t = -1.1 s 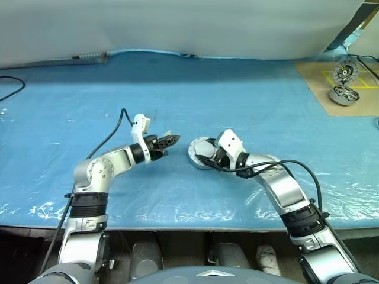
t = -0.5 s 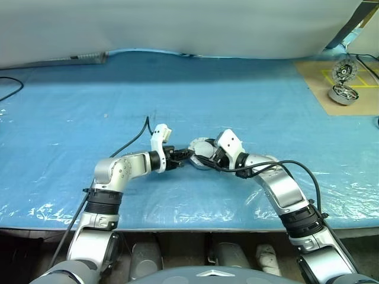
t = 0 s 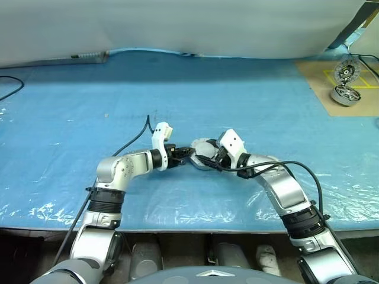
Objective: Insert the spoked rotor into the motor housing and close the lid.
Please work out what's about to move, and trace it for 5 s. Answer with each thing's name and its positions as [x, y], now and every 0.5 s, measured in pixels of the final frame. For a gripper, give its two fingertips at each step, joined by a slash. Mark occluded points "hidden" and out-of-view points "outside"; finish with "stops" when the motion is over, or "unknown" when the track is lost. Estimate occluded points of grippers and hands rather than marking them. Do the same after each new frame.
round gray motor housing: [204, 154] [207, 155] [207, 155] [207, 155] [205, 154] [203, 154] [193, 129] [182, 134] [176, 130] [174, 118] [179, 116]
left gripper: [195, 150]/[192, 153] [197, 150]/[194, 153] [197, 150]/[194, 154] [198, 150]/[194, 154] [194, 151]/[191, 154] [189, 124]/[187, 127] [176, 125]/[174, 140] [181, 123]/[177, 139] [178, 119]/[176, 132] [176, 107]/[174, 119] [184, 106]/[179, 118]
right gripper: [195, 156]/[206, 141] [205, 149]/[221, 139] [208, 147]/[219, 145] [209, 149]/[212, 155] [215, 151]/[217, 157] [213, 150]/[216, 157] [204, 126]/[207, 137] [192, 131]/[196, 142] [193, 137]/[202, 142] [203, 150]/[221, 139] [204, 154]/[224, 143]

